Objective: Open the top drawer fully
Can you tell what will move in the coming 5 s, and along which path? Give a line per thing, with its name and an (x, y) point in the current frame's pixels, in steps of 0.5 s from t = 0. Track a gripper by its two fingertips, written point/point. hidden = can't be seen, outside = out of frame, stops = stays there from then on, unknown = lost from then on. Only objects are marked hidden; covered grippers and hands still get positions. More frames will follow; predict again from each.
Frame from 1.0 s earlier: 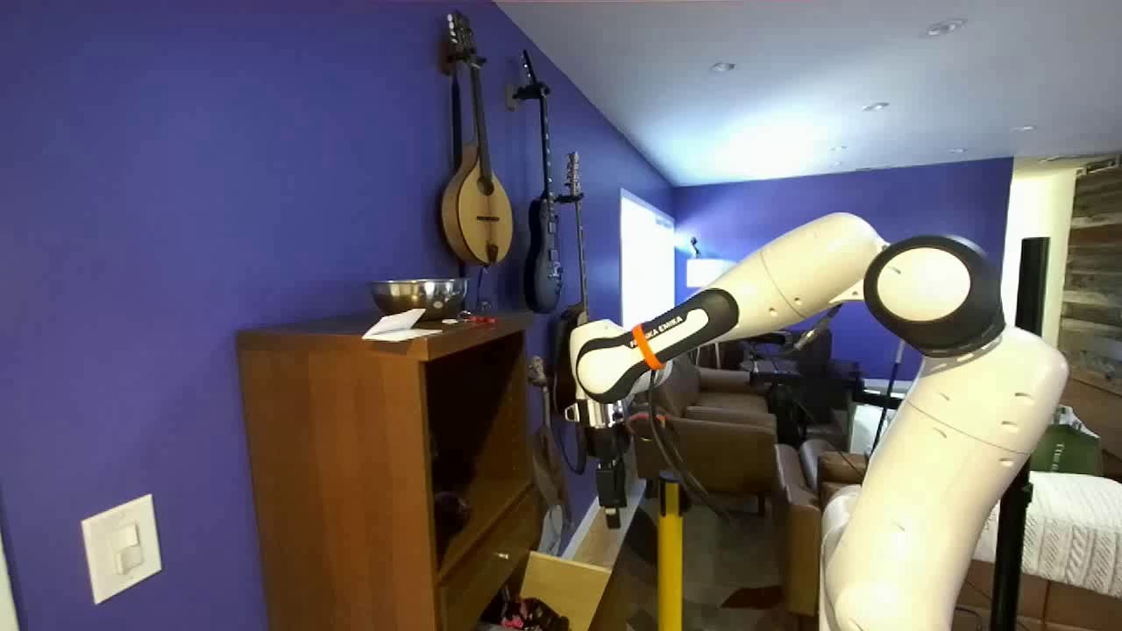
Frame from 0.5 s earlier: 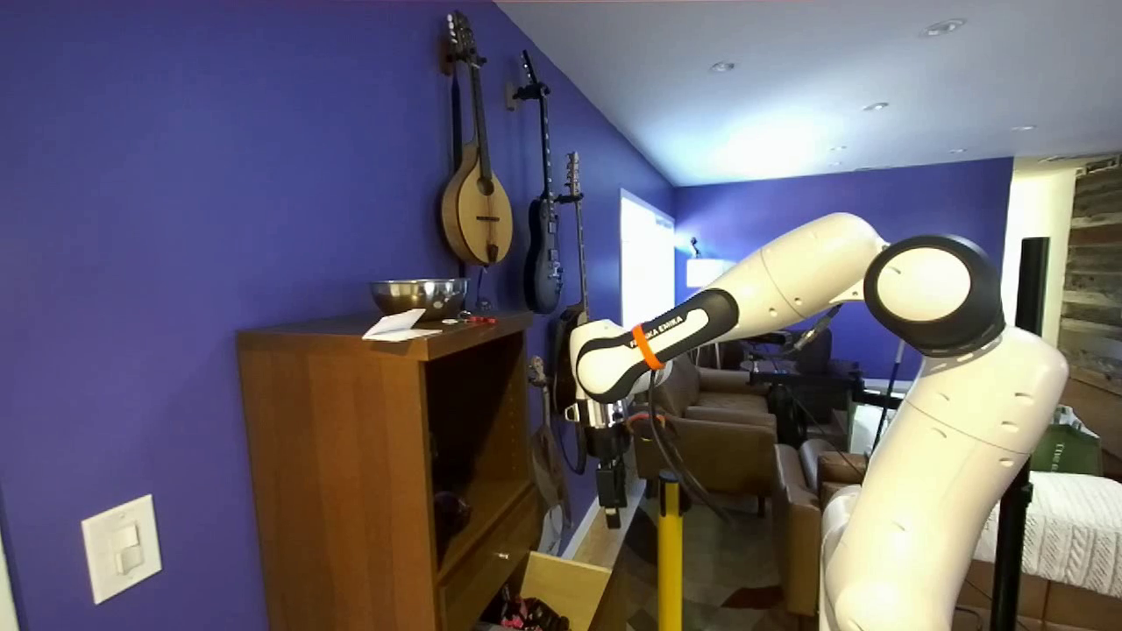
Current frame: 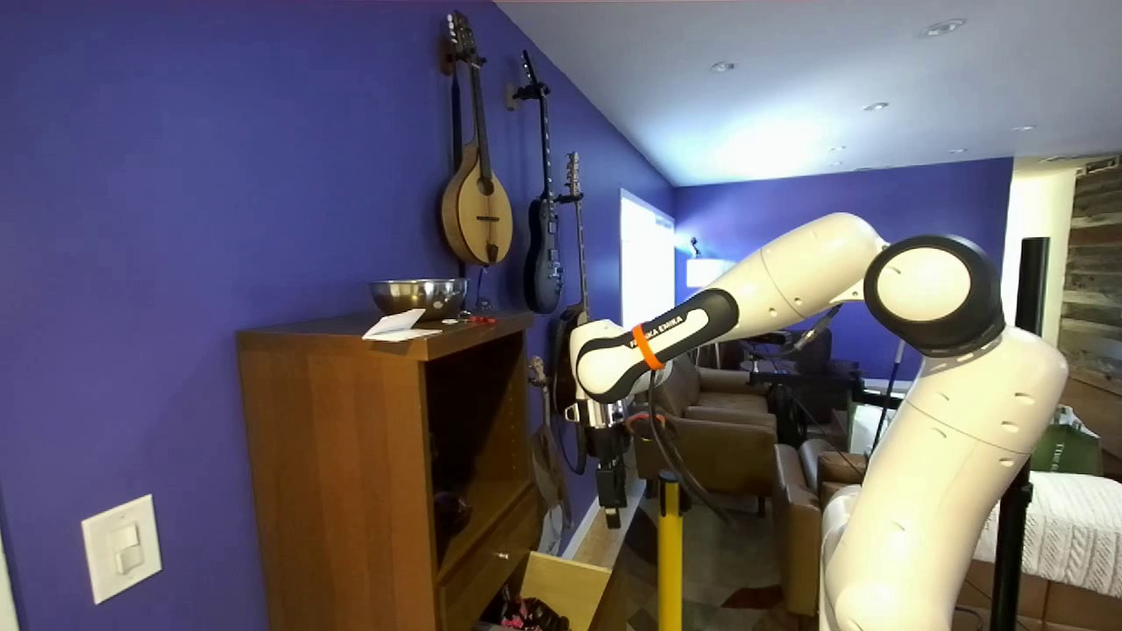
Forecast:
gripper: (623, 505)/(616, 525) (623, 505)/(616, 525) (616, 507)/(605, 527) (581, 514)/(565, 539) (565, 528)/(550, 557) (551, 534)/(532, 564) (534, 545)/(519, 566) (520, 551)/(512, 562) stops

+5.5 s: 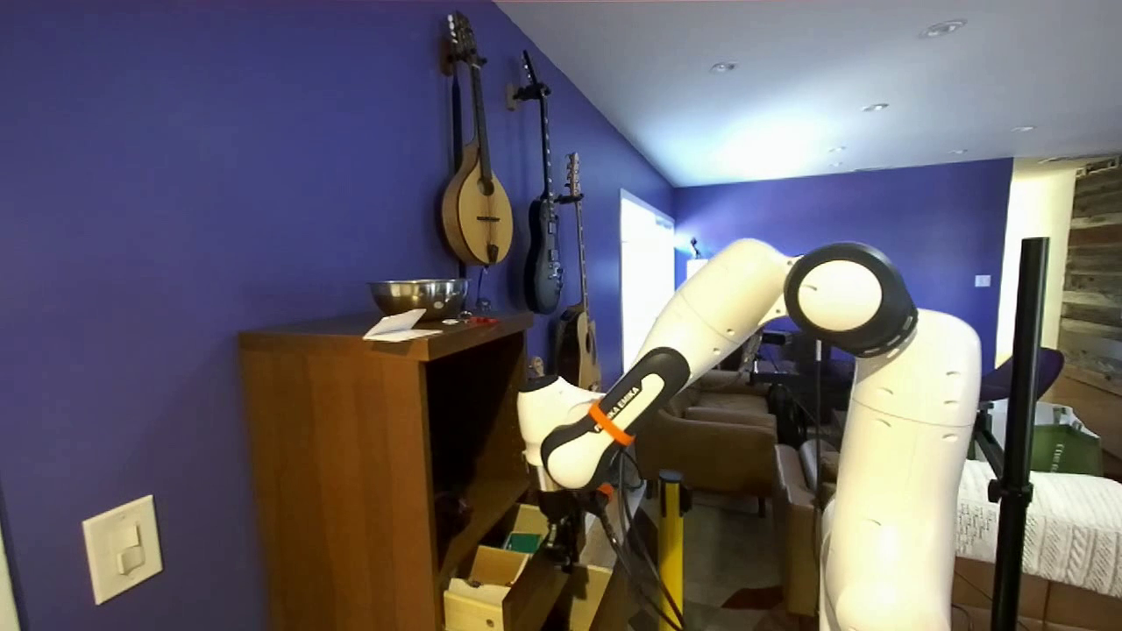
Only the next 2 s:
wooden drawer with metal knob: (507, 575) (524, 575) (526, 575) stops
gripper: (573, 558)/(569, 567) (605, 504)/(590, 528) (584, 493)/(564, 522) (579, 526)/(561, 555) (593, 530)/(578, 559)

